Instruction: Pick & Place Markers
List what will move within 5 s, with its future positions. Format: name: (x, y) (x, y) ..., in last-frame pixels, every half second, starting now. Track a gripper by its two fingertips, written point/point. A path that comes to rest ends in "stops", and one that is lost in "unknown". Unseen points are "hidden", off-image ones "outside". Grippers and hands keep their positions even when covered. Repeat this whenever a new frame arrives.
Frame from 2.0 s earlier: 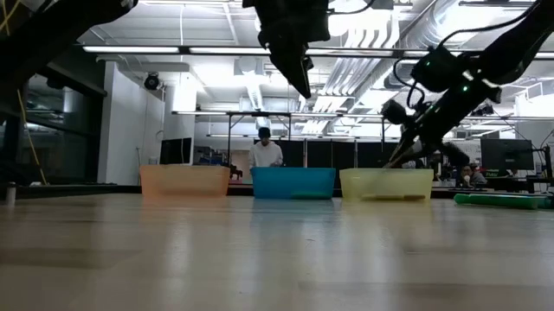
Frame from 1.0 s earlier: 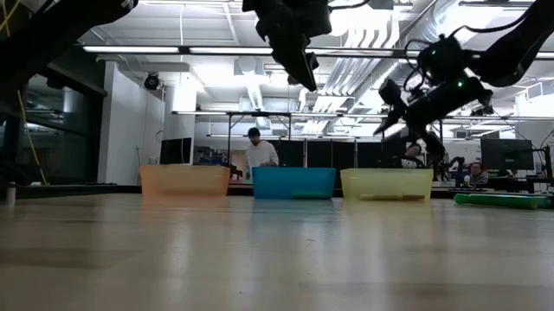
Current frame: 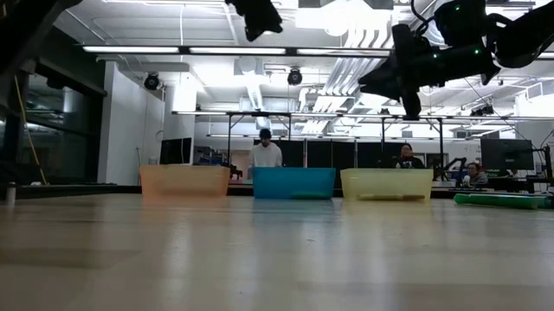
robot's left gripper: (281, 30)/(280, 23) (308, 4)/outside (281, 47)/(284, 39) (238, 82)/(240, 76) (226, 86)/(227, 81) (222, 89)/(222, 84) (221, 89)/(220, 83) (219, 93)/(218, 86) stops
robot's right gripper: (357, 83)/(358, 89) (356, 79)/(357, 85) (356, 77)/(356, 84) (353, 67)/(357, 70) (398, 90)/(404, 89) (434, 126)/(440, 124) (475, 167)/(489, 160) (481, 187)/(496, 181) (481, 187)/(497, 181) (489, 186)/(505, 179) (483, 188)/(500, 183)

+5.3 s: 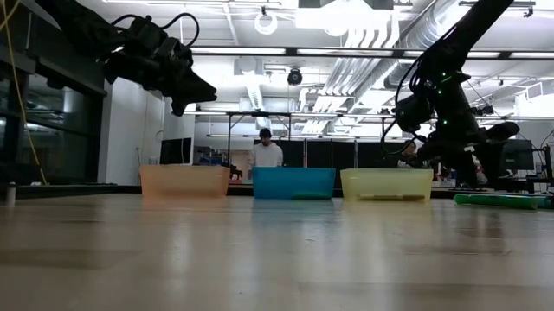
teal marker: (518, 200) (511, 200) (502, 200) (496, 200) (450, 181) (388, 134) (335, 89) (302, 48) (288, 33) (281, 37) (274, 41)
green marker: (495, 201) (492, 201) (488, 201) (474, 201) (460, 202) (445, 202) (437, 202) (436, 202) (441, 202) (448, 202) (456, 202)
robot's left gripper: (217, 96)/(216, 90) (217, 96)/(216, 90) (215, 100)/(214, 94) (215, 100)/(214, 94) (215, 100)/(214, 94) (213, 106)/(213, 100) (224, 76)/(223, 69) (244, 25)/(242, 17) (265, 28)/(263, 19) (273, 33)/(272, 24) (273, 35)/(272, 27)
robot's right gripper: (484, 188)/(502, 183) (519, 212)/(541, 206) (498, 211)/(511, 210) (498, 212)/(503, 211) (451, 191)/(455, 191) (386, 140)/(390, 141) (324, 93)/(327, 96) (296, 56)/(297, 59) (277, 37)/(277, 41) (271, 40)/(272, 43) (265, 45)/(265, 49)

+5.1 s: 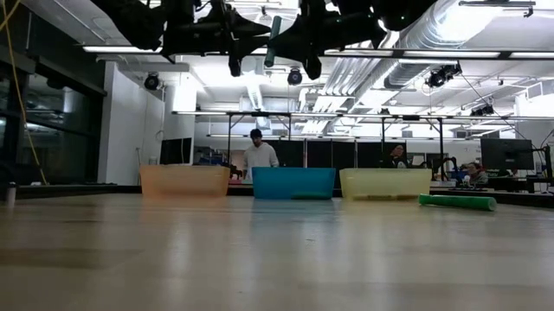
teal marker: (273, 41) (272, 42) (266, 39) (264, 41) (264, 41) (254, 57) (226, 98) (197, 137) (186, 155) (184, 193) (186, 193)
green marker: (457, 202) (455, 202) (448, 202) stops
robot's left gripper: (273, 35)/(271, 26) (272, 33)/(271, 24) (272, 33)/(271, 25) (274, 39)/(273, 31) (275, 37)/(274, 32) (275, 41)/(274, 36) (244, 95)/(244, 92) (206, 141)/(207, 140) (195, 159)/(195, 159) (195, 159)/(194, 161) (209, 140)/(210, 138)
robot's right gripper: (265, 46)/(266, 49) (265, 47)/(265, 50) (259, 43)/(260, 47) (256, 46)/(257, 50) (256, 47)/(257, 51) (260, 44)/(264, 62) (272, 62)/(278, 80) (272, 63)/(278, 81) (272, 66)/(279, 83) (274, 71)/(282, 87) (280, 81)/(288, 96)

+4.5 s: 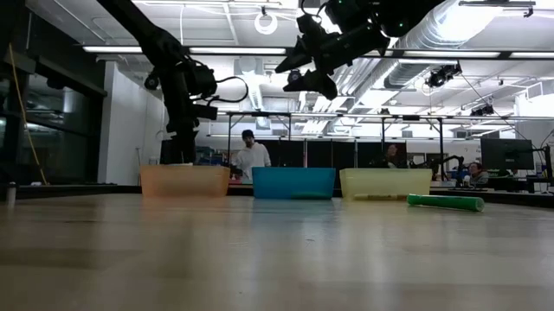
green marker: (445, 202) (445, 202) (445, 202) (445, 202) (445, 202) (445, 202) (445, 202) (446, 202) (447, 202) (448, 201) (399, 142)
robot's left gripper: (195, 159)/(194, 161) (209, 140)/(210, 138) (224, 98)/(223, 94) (230, 92)/(229, 87) (236, 89)/(234, 84) stops
robot's right gripper: (274, 71)/(282, 87) (280, 81)/(288, 96) (324, 117)/(337, 128) (389, 140)/(407, 142) (424, 176)/(444, 175) (442, 200)/(462, 198) (451, 218)/(471, 217) (457, 219)/(470, 218) (464, 219)/(468, 219) (456, 213)/(460, 213) (383, 151)/(386, 153)

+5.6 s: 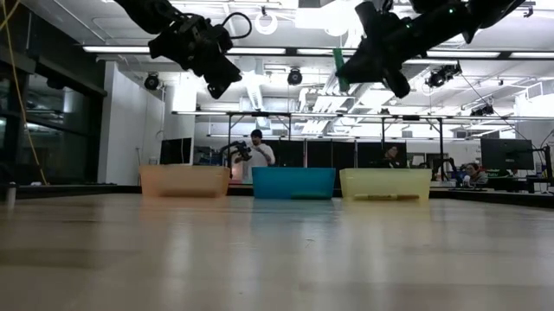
green marker: (341, 70) (318, 57) (290, 41) (277, 44) (274, 44) (274, 43) (273, 43) (271, 45) (259, 62) (223, 106) (194, 142)
robot's left gripper: (241, 78)/(239, 72) (252, 64)/(250, 58) (261, 63)/(261, 58) (268, 50)/(267, 39) (274, 46)/(273, 35) (282, 42)/(283, 31) (282, 38)/(282, 35) (282, 40)/(282, 36) (269, 60)/(270, 57) (234, 105)/(234, 104) (205, 145)/(205, 144)
robot's right gripper: (335, 78)/(337, 81) (318, 66)/(319, 69) (279, 48)/(281, 51) (276, 53)/(277, 55) (270, 50)/(271, 52) (269, 49)/(270, 52) (269, 50)/(270, 53) (269, 49)/(270, 54) (283, 57)/(289, 71) (305, 84)/(313, 95) (307, 87)/(316, 98)

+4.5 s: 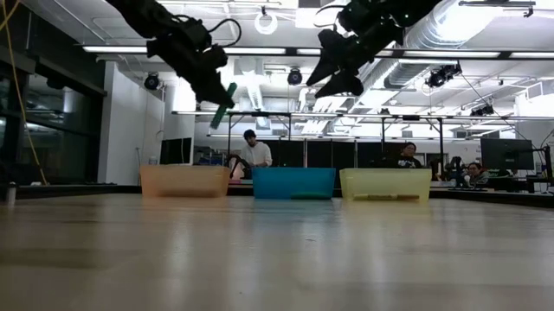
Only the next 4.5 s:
green marker: (223, 106) (194, 142) (185, 152) (181, 164) (182, 178) (183, 192) stops
robot's left gripper: (234, 105)/(234, 104) (205, 145)/(205, 144) (193, 157)/(192, 157) (186, 170)/(185, 171) (193, 168)/(191, 171) (213, 134)/(215, 132) (208, 106)/(209, 104) (195, 87)/(196, 84) (182, 94)/(183, 91) (144, 70)/(144, 66)
robot's right gripper: (305, 84)/(313, 95) (307, 87)/(316, 98) (307, 89)/(316, 99) (305, 88)/(314, 98) (305, 88)/(314, 99) (317, 82)/(325, 92) (359, 74)/(366, 87) (380, 72)/(385, 89) (376, 52)/(377, 75) (399, 22)/(399, 49)

